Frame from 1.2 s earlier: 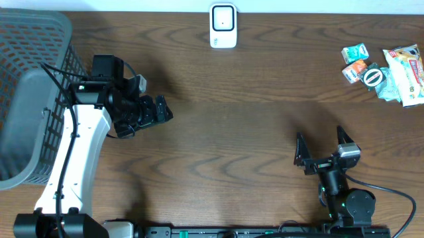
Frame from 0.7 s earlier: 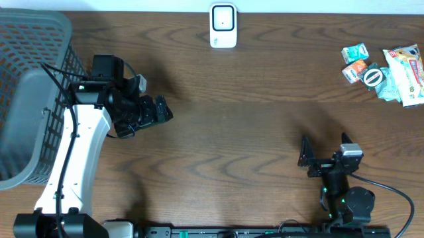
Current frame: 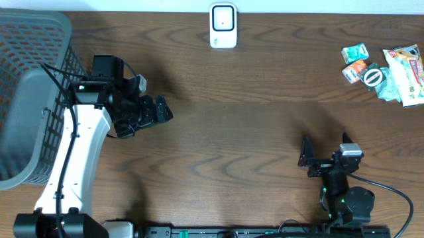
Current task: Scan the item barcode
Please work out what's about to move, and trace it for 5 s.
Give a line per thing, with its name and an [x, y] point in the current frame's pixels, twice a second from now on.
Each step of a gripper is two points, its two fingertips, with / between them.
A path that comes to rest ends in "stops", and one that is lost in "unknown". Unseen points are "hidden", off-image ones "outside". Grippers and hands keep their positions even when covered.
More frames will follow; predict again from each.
robot's left gripper: [142, 125]/[171, 116] [142, 125]/[171, 116] [142, 125]/[171, 116] [142, 125]/[171, 116] [142, 125]/[171, 116] [142, 125]/[171, 116] [142, 125]/[171, 116] [141, 126]/[171, 116] [143, 134]/[172, 127] [145, 141]/[173, 141] [146, 127]/[177, 141]

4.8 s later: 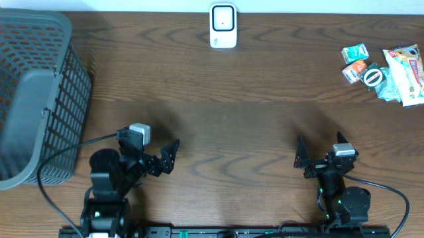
robot's left gripper: [149, 132]/[177, 141] [143, 127]/[175, 144] [136, 128]/[169, 143] [128, 132]/[162, 141] [113, 136]/[148, 136] stops

